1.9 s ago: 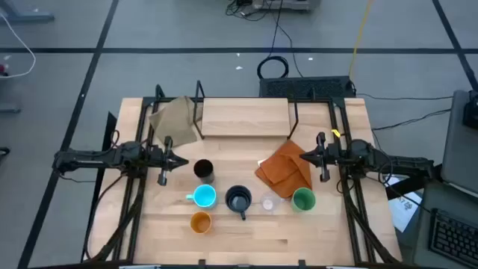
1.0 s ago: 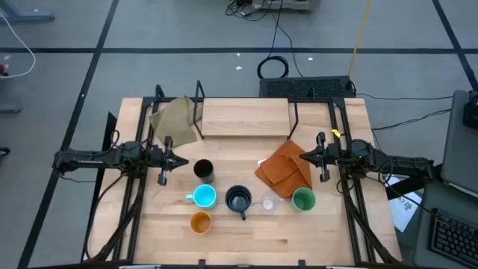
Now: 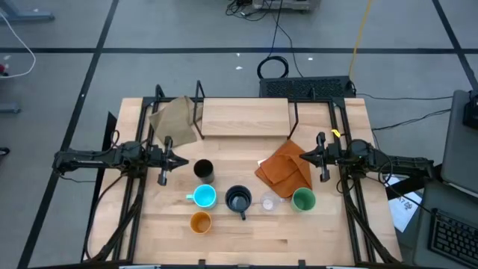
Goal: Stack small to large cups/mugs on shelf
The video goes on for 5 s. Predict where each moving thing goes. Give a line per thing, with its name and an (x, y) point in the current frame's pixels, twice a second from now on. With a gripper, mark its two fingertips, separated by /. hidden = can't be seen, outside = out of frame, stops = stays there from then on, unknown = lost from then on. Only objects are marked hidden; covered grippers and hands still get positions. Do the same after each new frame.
robot's left gripper: (189, 162)/(189, 164) (189, 162)/(189, 164) (189, 162)/(189, 164) (190, 161)/(189, 162) (188, 158)/(188, 159) (188, 158)/(188, 159) (188, 156)/(188, 157) (188, 151)/(188, 152) (188, 149)/(188, 150) (188, 149)/(188, 150) (185, 140)/(185, 148)

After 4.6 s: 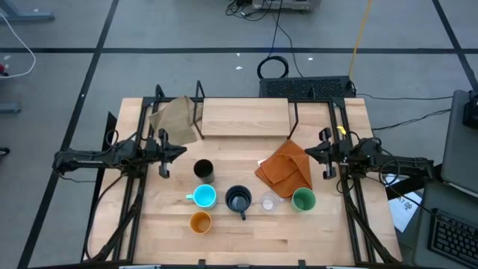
robot's left gripper: (188, 149)/(188, 150) (185, 139)/(185, 150) (198, 148)/(198, 160) (198, 151)/(199, 161) (200, 153)/(201, 163) (200, 153)/(201, 163) (200, 155)/(201, 165) (200, 157)/(201, 167) (201, 157)/(202, 167) (201, 158)/(202, 166) (201, 163)/(201, 164)

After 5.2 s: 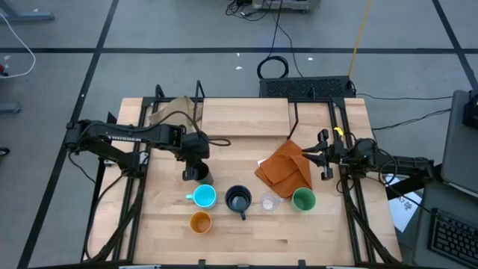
dark gray tumbler: (202, 174) (205, 163) (209, 152) (213, 137) (219, 108) (214, 93) (210, 92) (212, 94) stops
robot's left gripper: (201, 163)/(201, 163) (203, 159)/(203, 159) (208, 152)/(208, 152) (208, 125)/(208, 125) (214, 96)/(214, 96) (211, 82)/(211, 82) stops

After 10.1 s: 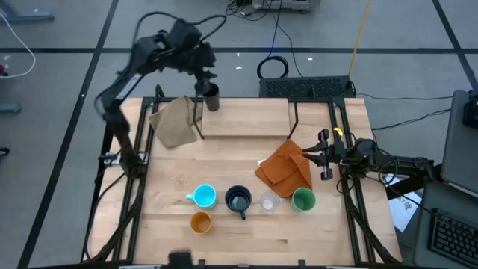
robot's left gripper: (214, 68)/(216, 77) (188, 93)/(189, 104) (146, 108)/(148, 119) (153, 134)/(154, 142) (160, 142)/(158, 151) (160, 141)/(160, 150) (160, 138)/(160, 146) stops
robot's right gripper: (302, 156)/(301, 153) (304, 154)/(304, 150) (306, 152)/(306, 149) (312, 149)/(311, 146) (318, 149)/(317, 146) (311, 163)/(310, 154) (319, 173)/(320, 164) (305, 184)/(303, 172) (322, 191)/(319, 178) (317, 190)/(316, 178) (309, 193)/(309, 182)

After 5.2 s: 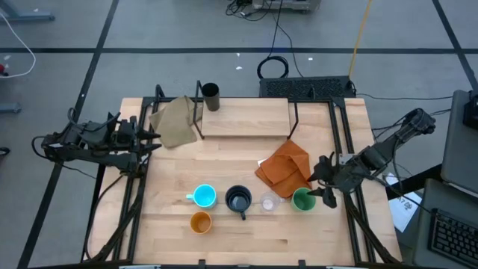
green cup: (303, 200) (303, 200) (303, 200) (303, 200) (305, 201) (306, 200) (300, 188) (290, 168) (281, 163) (278, 165) (275, 160)
robot's left gripper: (163, 137)/(163, 145) (163, 137)/(163, 145) (163, 137)/(163, 146) (163, 137)/(163, 146) (163, 137)/(163, 146) (163, 137)/(163, 146) (163, 137)/(163, 145) (163, 132)/(163, 142) (186, 139)/(185, 149) (218, 150)/(215, 163) (232, 149)/(227, 169)
robot's right gripper: (308, 194)/(307, 182) (305, 195)/(305, 184) (303, 196)/(303, 185) (303, 195)/(303, 186) (305, 191)/(305, 191) (303, 190)/(303, 190) (302, 176)/(302, 176) (295, 153)/(295, 153) (287, 149)/(287, 149) (282, 152)/(282, 152) (280, 148)/(280, 148)

